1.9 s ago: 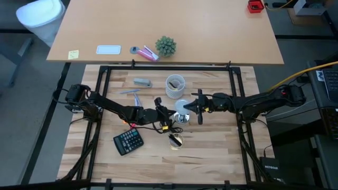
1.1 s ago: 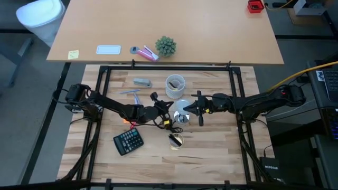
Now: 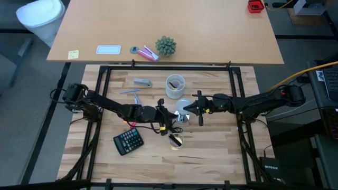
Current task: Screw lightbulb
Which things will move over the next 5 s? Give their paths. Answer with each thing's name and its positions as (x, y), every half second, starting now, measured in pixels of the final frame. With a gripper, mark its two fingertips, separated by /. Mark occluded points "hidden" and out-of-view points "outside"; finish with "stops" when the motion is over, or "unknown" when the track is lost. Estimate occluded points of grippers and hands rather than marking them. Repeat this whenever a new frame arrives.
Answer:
robot's left gripper: (178, 117)/(178, 117) (180, 115)/(180, 115) (180, 116)/(180, 116) (180, 112)/(180, 112) (178, 108)/(178, 108) (176, 104)/(176, 104) (176, 106)/(176, 106) (176, 110)/(176, 110) (178, 111)/(178, 111) (177, 108)/(177, 108) (174, 107)/(174, 107)
robot's right gripper: (183, 110)/(183, 109) (183, 110)/(183, 109) (183, 110)/(183, 110) (183, 110)/(183, 110) (183, 112)/(183, 111) (184, 113)/(184, 113) (185, 115)/(185, 115) (192, 97)/(192, 97) (191, 99)/(191, 98) (190, 101)/(190, 101) (189, 105)/(189, 105)

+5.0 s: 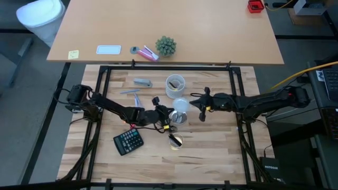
white lightbulb: (181, 107) (183, 111) (191, 113) (191, 113) (191, 112) (191, 111) (191, 108) (191, 105) (193, 103) (194, 101) (186, 97)
round chrome lamp socket: (179, 117) (165, 121) stops
bundled black power cord: (166, 126) (153, 115) stops
robot's left gripper: (174, 107)/(174, 107) (174, 107)/(174, 107) (174, 106)/(174, 106) (178, 108)/(178, 108) (182, 102)/(182, 102) (186, 101)/(187, 107) (187, 109)/(189, 115) (185, 107)/(187, 112) (187, 107)/(189, 112) (190, 102)/(191, 106) (177, 97)/(179, 101)
robot's right gripper: (189, 105)/(189, 105) (189, 109)/(189, 108) (188, 108)/(188, 107) (187, 105)/(187, 104) (193, 100)/(193, 100) (216, 85)/(216, 85) (221, 87)/(221, 87) (219, 91)/(219, 91) (218, 92)/(218, 92) (218, 92)/(218, 92) (214, 96)/(215, 96)

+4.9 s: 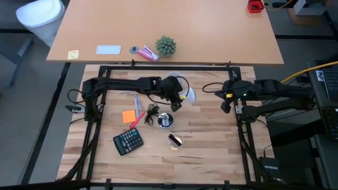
white lightbulb: (187, 96) (182, 101) (182, 105) (178, 109) (171, 110) (170, 108) (167, 105) (157, 107) (157, 108) (164, 108) (167, 110)
robot's left gripper: (180, 97)/(181, 101) (173, 101)/(175, 106) (174, 105)/(176, 110) (170, 108)/(172, 113) (164, 111)/(167, 116) (165, 110)/(167, 114) (163, 109)/(166, 113) (150, 111)/(154, 114) (154, 114)/(158, 117) (162, 111)/(165, 116) (171, 110)/(172, 116)
robot's right gripper: (216, 95)/(216, 94) (203, 101)/(203, 101) (194, 102)/(194, 102) (182, 105)/(182, 105) (177, 108)/(177, 108) (178, 104)/(178, 104) (184, 101)/(185, 100) stops

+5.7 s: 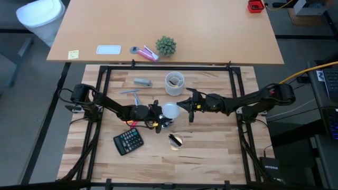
white lightbulb: (170, 112) (166, 110) (162, 109) (160, 109) (161, 110) (164, 110) (165, 111) (165, 111) (166, 111) (168, 111) (179, 111)
robot's left gripper: (172, 113)/(173, 118) (171, 112)/(172, 117) (167, 113)/(168, 118) (163, 111)/(164, 116) (167, 112)/(167, 117) (168, 113)/(169, 118) (168, 114)/(169, 118) (168, 114)/(169, 118) (167, 114)/(168, 119) (168, 114)/(169, 119) (174, 110)/(175, 115)
robot's right gripper: (176, 105)/(177, 104) (175, 104)/(175, 104) (175, 105)/(175, 105) (175, 104)/(175, 104) (175, 104)/(175, 104) (175, 104)/(175, 104) (174, 103)/(174, 103) (169, 105)/(169, 105) (164, 109)/(164, 108) (165, 106)/(165, 105) (169, 104)/(169, 104)

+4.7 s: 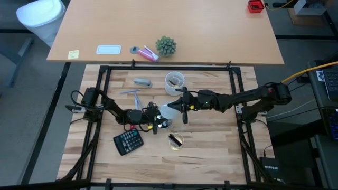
white lightbulb: (169, 111) (185, 111) (210, 107) (215, 102) (218, 101) (218, 100) (219, 99) (219, 99) (214, 98) (210, 96) (208, 96)
round chrome lamp socket: (164, 121) (171, 117) stops
robot's left gripper: (168, 113)/(169, 118) (178, 108)/(180, 113) (178, 106)/(180, 111) (178, 100)/(179, 105) (178, 102)/(180, 107) (178, 102)/(180, 107) (178, 103)/(180, 108) stops
robot's right gripper: (168, 104)/(168, 104) (169, 105)/(169, 104) (178, 100)/(178, 99) (207, 94)/(207, 94) (209, 98)/(211, 96) (216, 101)/(223, 98) (218, 100)/(225, 98) (217, 100)/(224, 97) (213, 99)/(220, 97) (205, 98)/(212, 97) (205, 101)/(209, 100)

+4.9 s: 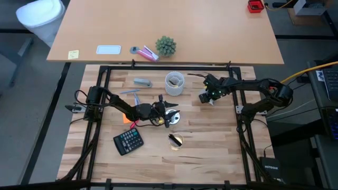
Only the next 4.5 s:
white lightbulb: (208, 96) (208, 96) (207, 96) (200, 89) (194, 83) (184, 98) (177, 107) (175, 109) stops
robot's left gripper: (179, 105)/(180, 110) (179, 103)/(180, 108) (179, 103)/(180, 108) (178, 101)/(179, 106) (172, 94)/(175, 100) (165, 102)/(167, 108) (164, 103)/(167, 108) (164, 103)/(167, 108) (169, 103)/(171, 108) (176, 102)/(178, 107)
robot's right gripper: (204, 101)/(209, 100) (205, 102)/(208, 100) (204, 101)/(207, 100) (199, 94)/(202, 92) (189, 92)/(191, 89) (177, 105)/(178, 100) (171, 112)/(171, 107) (168, 114)/(168, 109) stops

